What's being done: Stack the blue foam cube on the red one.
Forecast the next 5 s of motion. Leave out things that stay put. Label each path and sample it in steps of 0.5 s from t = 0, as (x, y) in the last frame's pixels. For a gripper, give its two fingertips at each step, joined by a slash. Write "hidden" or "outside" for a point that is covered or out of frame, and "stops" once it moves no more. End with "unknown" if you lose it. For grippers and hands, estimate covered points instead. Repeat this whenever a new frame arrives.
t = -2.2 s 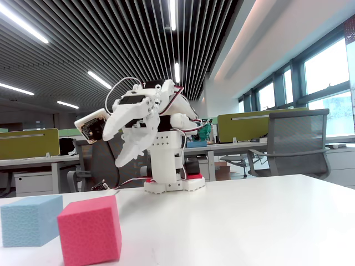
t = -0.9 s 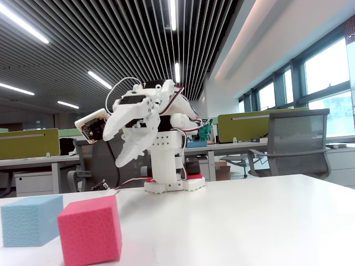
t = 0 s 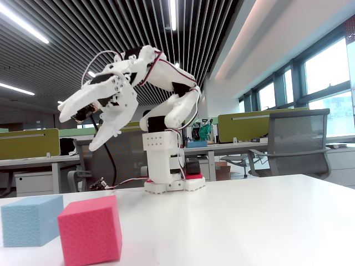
blue foam cube: (32, 221) (32, 221) (32, 221) (32, 221) (32, 220) (34, 206) (46, 138) (56, 89) (69, 144) (72, 159) (76, 173)
white robot gripper: (62, 121)/(91, 150) (20, 134)/(62, 156) (6, 173)/(58, 180) (6, 200)/(58, 197) (11, 211)/(57, 202) (17, 201)/(59, 192) (30, 124)/(74, 131) (41, 69)/(88, 86) (52, 133)/(93, 134) (48, 140)/(95, 143) (44, 147)/(97, 152)

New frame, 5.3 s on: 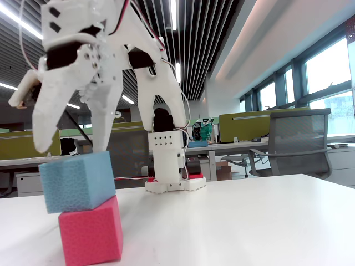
white robot gripper: (42, 151)/(99, 157) (67, 80)/(107, 106) (77, 74)/(104, 99) (89, 108)/(108, 126) (106, 131)/(120, 148) (110, 145)/(122, 163) (105, 149)/(117, 168) (102, 146)/(115, 168) (100, 144)/(115, 167) stops

